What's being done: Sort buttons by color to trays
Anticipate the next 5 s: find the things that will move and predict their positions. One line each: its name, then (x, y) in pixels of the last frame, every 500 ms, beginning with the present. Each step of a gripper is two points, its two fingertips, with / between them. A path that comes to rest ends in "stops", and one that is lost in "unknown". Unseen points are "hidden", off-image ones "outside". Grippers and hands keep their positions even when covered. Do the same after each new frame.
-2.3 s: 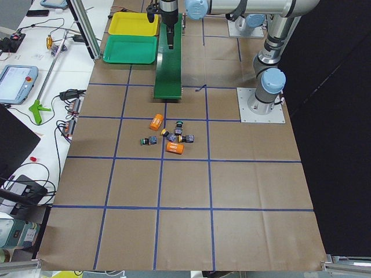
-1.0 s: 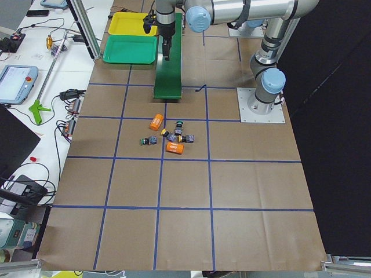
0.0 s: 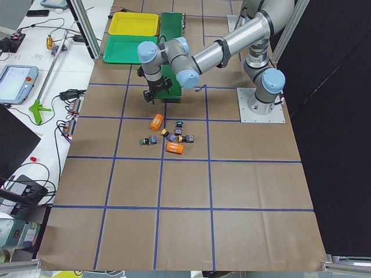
orange cylinder: (157, 122) (156, 122) (156, 122) (156, 123) (157, 112) (161, 98) (164, 84) hidden hidden hidden (168, 62)
robot's left gripper: (154, 103)/(168, 94) (155, 112)/(171, 110) (152, 119)/(167, 121) (152, 121)/(164, 123) (155, 113)/(163, 114) (159, 88)/(167, 88) (162, 82)/(170, 82) (162, 81)/(174, 80) (160, 90)/(176, 89) (172, 113)/(188, 113) (177, 123)/(193, 124)
robot's right gripper: outside outside outside outside outside outside outside outside outside (190, 5)/(177, 4) (185, 11)/(171, 10)

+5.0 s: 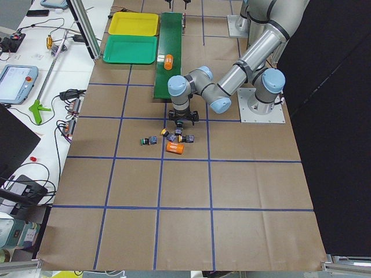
orange cylinder: (168, 62) (169, 57) (169, 51) (169, 46) (170, 41) (170, 36) (170, 31) (170, 27) (171, 23) (171, 19) (171, 15)
green push button: (179, 128) (179, 128) (178, 126) (176, 123) (173, 108) (171, 96) hidden hidden hidden hidden (170, 60)
robot's left gripper: (177, 124)/(193, 124) (176, 126)/(191, 127) (174, 128)/(188, 129) (175, 126)/(183, 127) (170, 106)/(177, 107) (168, 90)/(174, 89) (165, 87)/(174, 86) (162, 98)/(177, 95) (167, 129)/(181, 121) (165, 149)/(178, 139) (168, 152)/(180, 141)

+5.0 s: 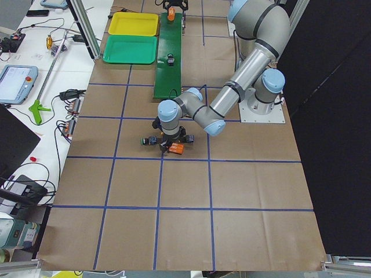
orange cylinder: (174, 148) (175, 149) (174, 142) (168, 118) (163, 95) (166, 81) hidden hidden hidden hidden (168, 53)
green push button: (170, 60) (171, 55) (171, 51) hidden hidden hidden hidden (146, 39) (145, 44) (144, 50) (144, 55)
robot's left gripper: (169, 152)/(180, 142) (172, 153)/(182, 145) (171, 151)/(178, 145) (164, 129)/(172, 124) (159, 95)/(167, 93) (164, 82)/(172, 82) (166, 82)/(179, 81) (167, 102)/(182, 96) (179, 133)/(190, 122) (185, 146)/(190, 133) (185, 144)/(188, 133)
robot's right gripper: (183, 18)/(169, 17) (176, 31)/(163, 30) (176, 46)/(163, 45) (176, 46)/(163, 46) (174, 42)/(164, 42) (171, 36)/(165, 36) (164, 26)/(158, 25) (151, 38)/(145, 37) (149, 46)/(139, 44) (148, 28)/(134, 25) (170, 8)/(156, 7)

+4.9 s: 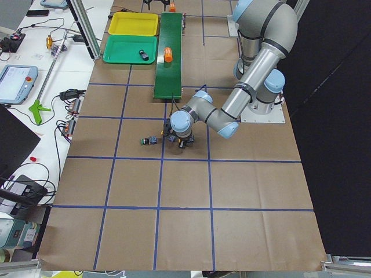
orange cylinder: (168, 54) (168, 49) (169, 44) (169, 39) (169, 34) (169, 32) hidden hidden hidden (171, 14) hidden
yellow push button: (186, 139) (183, 133) (180, 127) (177, 113) (174, 92) (172, 78) (170, 73) (169, 69) hidden hidden (170, 50)
robot's left gripper: (185, 145)/(189, 132) (186, 141)/(188, 134) (181, 136)/(184, 129) (172, 111)/(177, 106) (169, 90)/(176, 87) (170, 79)/(176, 79) (167, 74)/(174, 75) (161, 71)/(175, 72) (157, 94)/(172, 90) (162, 125)/(176, 117) (164, 138)/(177, 129)
robot's right gripper: (164, 13)/(150, 11) (178, 4)/(164, 5) (180, 7)/(166, 8) (181, 6)/(167, 7) (181, 8)/(167, 8) (181, 9)/(167, 9) (181, 9)/(167, 9) (181, 9)/(167, 9) (180, 10)/(166, 10) (175, 22)/(162, 20) (174, 39)/(160, 37)

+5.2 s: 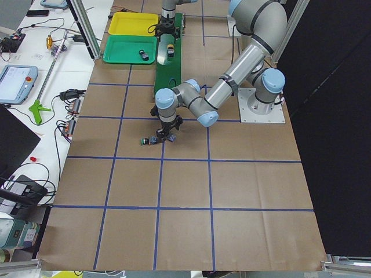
yellow push button: (170, 50) hidden hidden hidden hidden hidden (144, 25) stops
yellow push button: (169, 136) (168, 120) (167, 105) (166, 90) (167, 84) (167, 78) (168, 73) (169, 66) (169, 60) (169, 55) (169, 50)
robot's left gripper: (165, 139)/(177, 130) (168, 138)/(173, 134) (164, 122)/(170, 119) (162, 92)/(169, 91) (165, 80)/(171, 81) (166, 77)/(172, 78) (159, 78)/(172, 78) (153, 100)/(167, 95) (151, 119)/(159, 108) (156, 135)/(160, 122) (151, 143)/(154, 130)
robot's right gripper: (174, 44)/(161, 43) (175, 46)/(162, 46) (174, 43)/(162, 42) (168, 37)/(162, 37) (159, 24)/(154, 24) (148, 23)/(142, 22) (148, 21)/(138, 17) (161, 14)/(148, 12) (171, 21)/(158, 19) (177, 36)/(164, 35) (177, 48)/(163, 46)

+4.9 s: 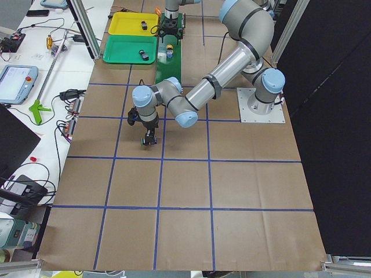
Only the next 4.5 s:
yellow push button: (169, 51) (170, 46) (169, 41) (165, 33) (157, 20) (147, 22) (137, 24) stops
green push button: (148, 141) (149, 141) (148, 139) (145, 129) (145, 105) (155, 91) (165, 77) (168, 70) (168, 66) (169, 63)
robot's left gripper: (153, 141)/(157, 128) (150, 146)/(154, 133) (149, 146)/(152, 138) (143, 134)/(147, 128) (140, 105)/(147, 102) (152, 82)/(159, 83) (163, 76)/(170, 77) (162, 72)/(173, 73) (158, 63)/(172, 60) (164, 50)/(176, 42)
robot's right gripper: (177, 46)/(163, 44) (176, 48)/(163, 48) (172, 43)/(162, 42) (169, 37)/(163, 36) (159, 18)/(153, 17) (143, 16)/(137, 15) (138, 19)/(131, 17) (145, 12)/(132, 9) (158, 10)/(145, 9) (172, 14)/(159, 14)

